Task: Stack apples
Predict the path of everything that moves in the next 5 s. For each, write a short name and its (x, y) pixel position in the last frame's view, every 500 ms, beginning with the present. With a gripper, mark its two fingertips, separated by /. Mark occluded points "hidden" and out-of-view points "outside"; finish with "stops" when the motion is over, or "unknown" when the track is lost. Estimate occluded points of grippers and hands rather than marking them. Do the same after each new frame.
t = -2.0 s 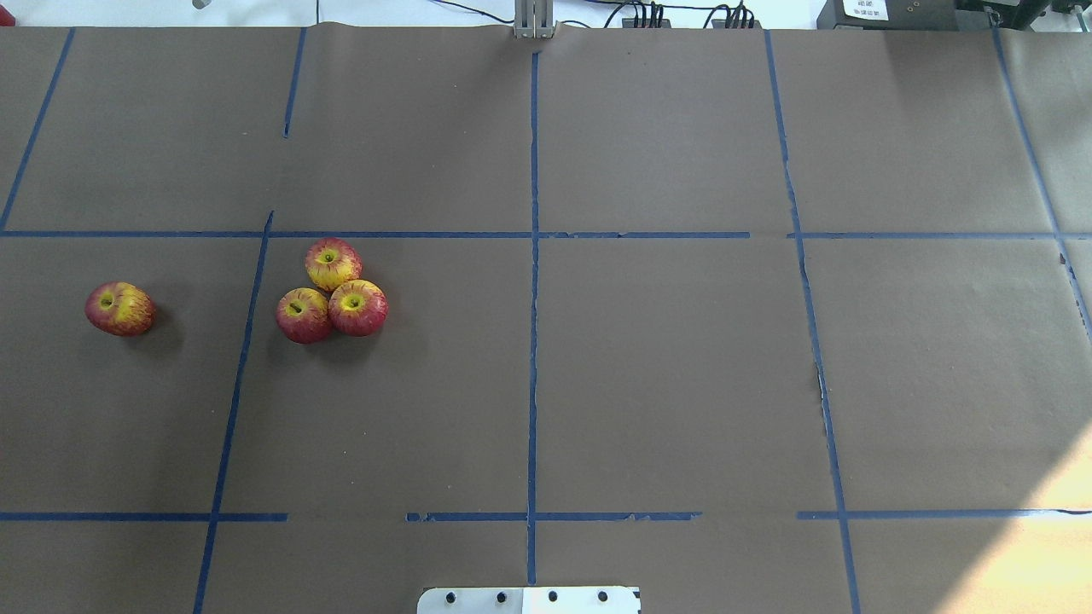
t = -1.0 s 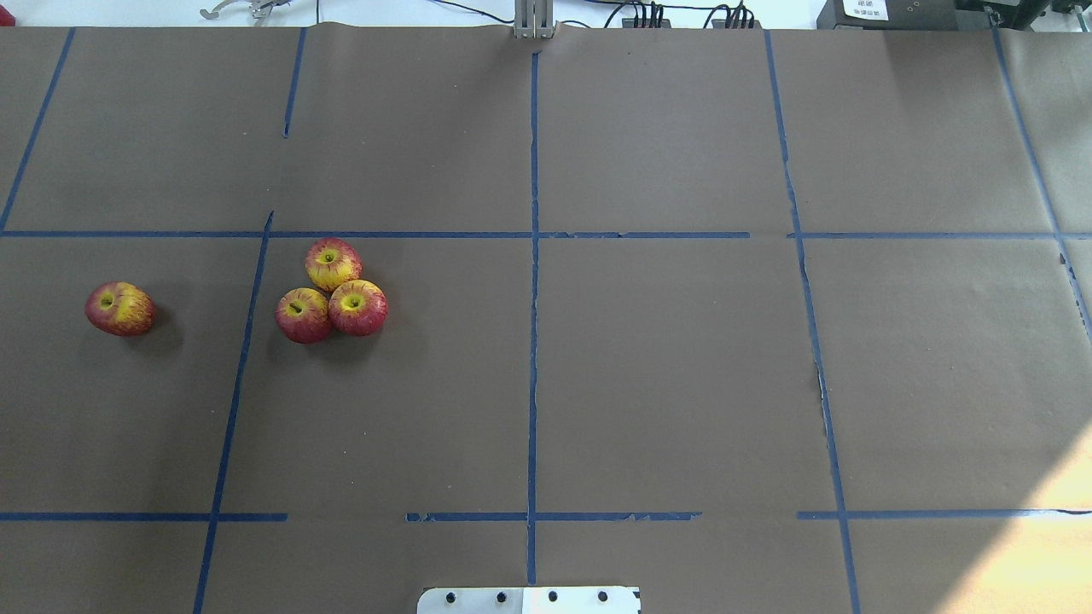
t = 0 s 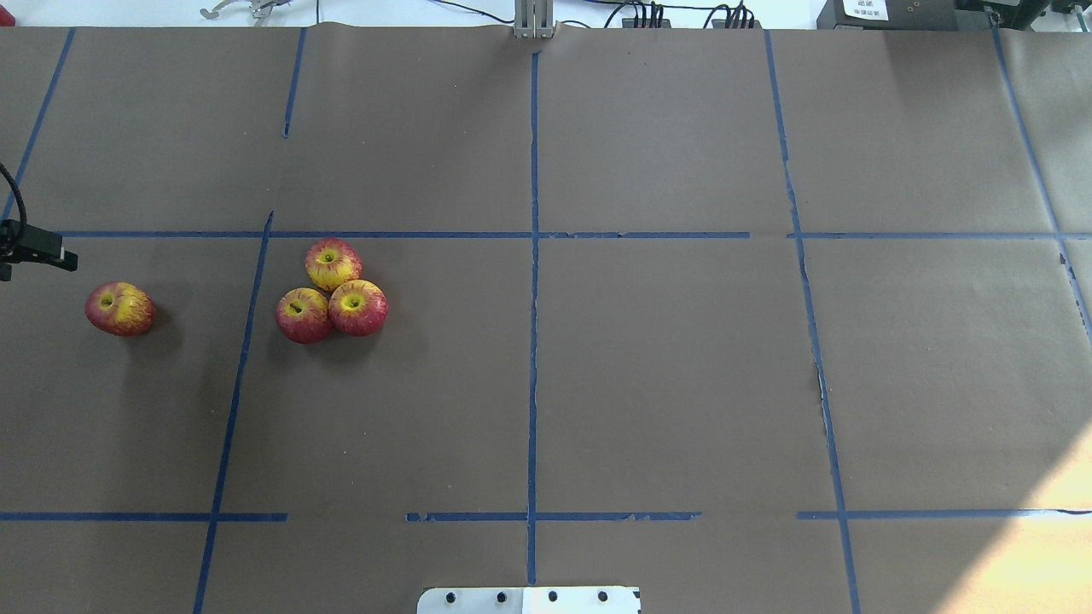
red and yellow apple: (121, 309) (121, 309) (121, 309) (121, 309) (125, 307) (144, 290) (226, 275) (282, 272) (300, 277) (312, 280) (312, 280)
robot's left gripper: (9, 271)/(70, 264) (68, 289)/(128, 284) (76, 296)/(137, 293) (83, 305)/(143, 302) (94, 308)/(152, 306) (114, 296)/(161, 294) (194, 264)/(244, 253) (274, 280)/(323, 269) (283, 279)/(332, 268) (289, 286)/(338, 276) (290, 286)/(338, 276)

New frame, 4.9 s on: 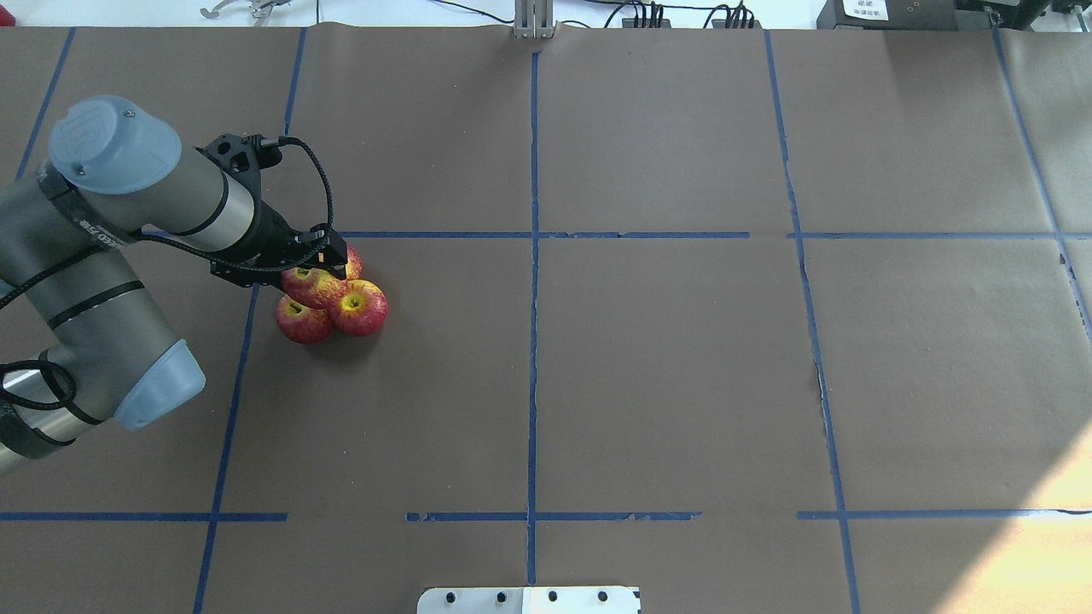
robot's left gripper: (290, 286)/(339, 276) (288, 284)/(337, 274) (288, 283)/(336, 273) (277, 281)/(339, 268) (181, 236)/(248, 231) outside/(26, 231) outside outside outside stops

